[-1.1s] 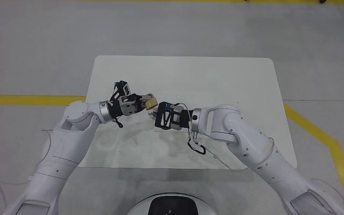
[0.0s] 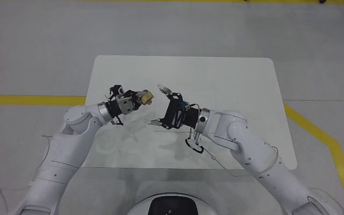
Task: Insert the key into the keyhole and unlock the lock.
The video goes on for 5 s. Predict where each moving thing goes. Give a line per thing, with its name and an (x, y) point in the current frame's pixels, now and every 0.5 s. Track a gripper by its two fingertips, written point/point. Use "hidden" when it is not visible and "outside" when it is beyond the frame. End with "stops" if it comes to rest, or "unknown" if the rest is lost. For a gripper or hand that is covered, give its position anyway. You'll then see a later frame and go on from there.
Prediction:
brass padlock: (146, 97) (148, 99) (149, 99) (148, 97) (148, 90) (145, 86) (146, 90) (164, 113) (180, 114) (180, 112) (180, 110)
small silver key: (149, 102) (152, 102) (153, 102) (154, 97) (156, 89) (154, 85) (155, 90) (170, 115) (184, 118) stops
left gripper: (147, 92)/(147, 98) (150, 94)/(149, 100) (152, 95)/(150, 101) (151, 95)/(149, 102) (147, 88)/(148, 94) (144, 85)/(144, 87) (145, 90)/(144, 86) (164, 111)/(163, 107) (180, 113)/(178, 110) (145, 92)/(131, 92) (110, 70)/(83, 75)
right gripper: (159, 85)/(148, 123) (153, 96)/(150, 111) (152, 99)/(149, 109) (153, 93)/(153, 98) (158, 88)/(158, 91) (169, 79)/(158, 97) (178, 71)/(155, 104) (178, 71)/(155, 104) (178, 71)/(155, 104) (188, 68)/(163, 99) (197, 66)/(170, 94)

